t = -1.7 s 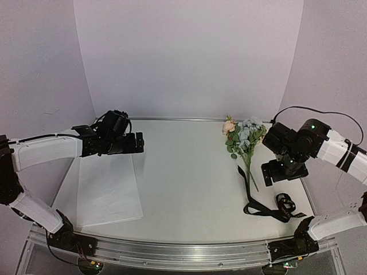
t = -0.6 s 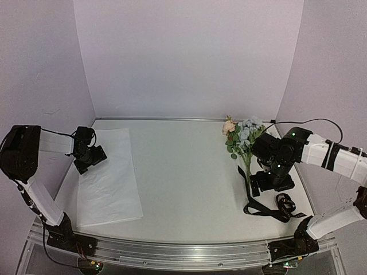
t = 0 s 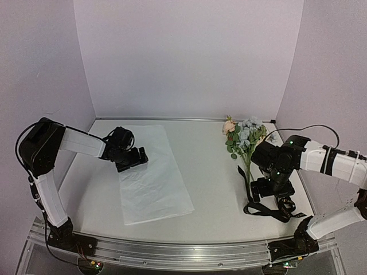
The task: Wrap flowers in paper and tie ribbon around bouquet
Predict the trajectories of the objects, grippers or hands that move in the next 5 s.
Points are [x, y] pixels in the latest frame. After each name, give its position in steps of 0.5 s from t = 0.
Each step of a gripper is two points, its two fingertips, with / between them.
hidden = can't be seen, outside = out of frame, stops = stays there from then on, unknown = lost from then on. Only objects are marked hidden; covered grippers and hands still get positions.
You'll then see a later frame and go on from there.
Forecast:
white wrapping paper: [153, 176] [160, 176] [168, 177] [173, 177] [179, 179] [184, 182] [184, 182] [191, 183] [203, 189] [197, 200] [187, 207]
left gripper: [119, 172]/[148, 161] [117, 166]/[144, 156] [116, 160]/[140, 151] [126, 154]/[141, 149] [145, 151]/[148, 149] [150, 153]/[153, 151] [151, 153]/[153, 151] [153, 153]/[157, 150] [148, 155]/[158, 148] [133, 158]/[143, 148] [139, 159]/[149, 149]
right gripper: [256, 202]/[280, 198] [238, 198]/[261, 197] [219, 195]/[242, 196] [209, 193]/[231, 198] [205, 193]/[225, 200] [205, 191]/[220, 198] [211, 192]/[219, 195] [219, 184]/[222, 185] [213, 171]/[216, 172] [184, 181]/[187, 182] [172, 190]/[176, 191]

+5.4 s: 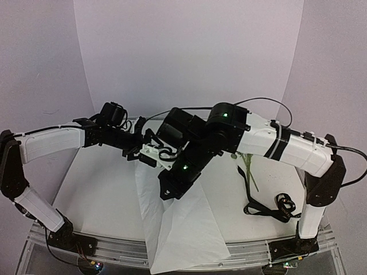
white wrapping paper: [178, 214] [177, 212] [180, 204] [187, 182] [164, 174] [156, 167] [158, 169] [160, 172] stops
left gripper: [144, 160]/[155, 149] [160, 164]/[170, 152] [163, 152]/[167, 145] [165, 123]/[166, 120] [118, 139]/[120, 136] [113, 139]/[115, 137] [119, 140]/[121, 139] [124, 142]/[126, 140] [126, 142]/[130, 140] [120, 139]/[130, 134] [119, 140]/[134, 132]
right gripper: [162, 198]/[166, 199] [173, 198]/[176, 199] [175, 204]/[187, 206] [228, 178]/[237, 181] [229, 186]/[242, 181] [216, 192]/[239, 186] [209, 202]/[233, 196] [203, 212]/[226, 206] [200, 213]/[222, 209] [202, 199]/[225, 199] [205, 185]/[227, 189]

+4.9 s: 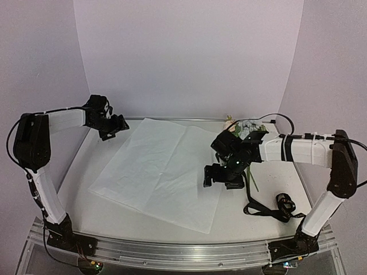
white wrapping paper: [162, 174] [162, 174] [162, 174] [159, 179] [158, 180] [158, 180] [159, 180] [161, 177] [163, 175] stops
left gripper: [115, 137]/[130, 128] [150, 160]/[164, 155] [172, 178]/[186, 176] [157, 195]/[171, 194] [139, 188]/[154, 185] [117, 175]/[131, 168] [110, 178]/[124, 170] [113, 172]/[126, 164] [115, 163]/[126, 154] [112, 158]/[123, 149] [114, 157]/[126, 147]
right gripper: [205, 187]/[227, 189] [210, 176]/[228, 185] [211, 175]/[228, 185] [213, 178]/[231, 186] [213, 178]/[231, 185] [203, 176]/[220, 179] [193, 180]/[205, 181] [195, 184]/[205, 185] [196, 186]/[206, 188] [190, 189]/[201, 193] [193, 188]/[210, 191]

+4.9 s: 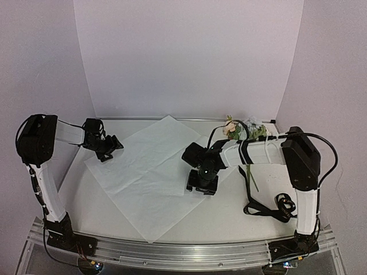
blue flower bunch: [251, 143] [251, 143] [251, 143] [251, 143] [251, 144] [251, 145] [249, 144] [249, 145] [250, 151] [250, 159] [251, 159]
peach rose stem: [235, 143] [235, 143] [235, 143] [235, 143] [235, 143] [234, 143] [233, 143] [234, 144] [235, 149] [236, 156] [235, 156]
black ribbon: [271, 205] [271, 205] [271, 205] [271, 205] [271, 205] [271, 205] [270, 205] [269, 206] [268, 209] [269, 215] [270, 215]
left gripper: [112, 158]/[124, 148] [125, 151]/[138, 142] [129, 149]/[142, 139] [131, 145]/[143, 135] [132, 142]/[144, 132] [132, 142]/[144, 132] [132, 143]/[144, 133] [133, 142]/[145, 132] [134, 139]/[145, 129] [134, 143]/[145, 132] [134, 145]/[146, 135]
right gripper: [189, 191]/[205, 194] [224, 169]/[242, 170] [239, 165]/[254, 167] [243, 168]/[252, 169] [245, 172]/[250, 173] [242, 172]/[250, 174] [242, 167]/[251, 170] [241, 170]/[250, 173] [244, 181]/[252, 183] [247, 194]/[255, 195] [249, 194]/[253, 194]

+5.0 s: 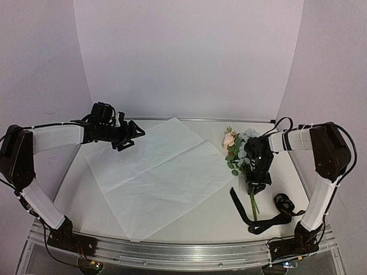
white wrapping paper: [158, 176] [158, 176] [158, 176] [169, 178] stops
blue flower bunch: [251, 159] [249, 156] [247, 141] [234, 129] [205, 128] [189, 129] [188, 131] stops
peach rose stem: [235, 156] [234, 154] [230, 151] [234, 150] [233, 149] [232, 147] stops
left gripper: [134, 144]/[146, 134] [133, 154]/[144, 144] [129, 173]/[141, 166] [141, 176]/[152, 168] [144, 179]/[155, 170] [143, 180]/[154, 171] [143, 179]/[154, 170] [143, 179]/[154, 169] [142, 177]/[153, 169] [144, 172]/[156, 163] [145, 169]/[156, 160]
right gripper: [249, 194]/[253, 195] [248, 190]/[251, 190] [246, 174]/[250, 174] [229, 162]/[233, 162] [197, 158]/[200, 159] [186, 156]/[191, 157] [209, 157]/[220, 159] [229, 158]/[243, 159] [236, 157]/[248, 157] stops

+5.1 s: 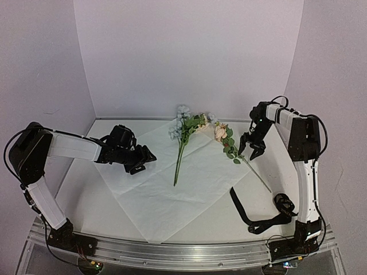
right gripper: [238, 155]/[250, 160] [239, 165]/[250, 170] [240, 174]/[249, 178] [240, 177]/[249, 180] [239, 174]/[249, 177] [239, 173]/[249, 175] [245, 186]/[251, 186] [248, 189]/[251, 189] [244, 180]/[249, 180] [234, 165]/[243, 167] [233, 156]/[244, 160]

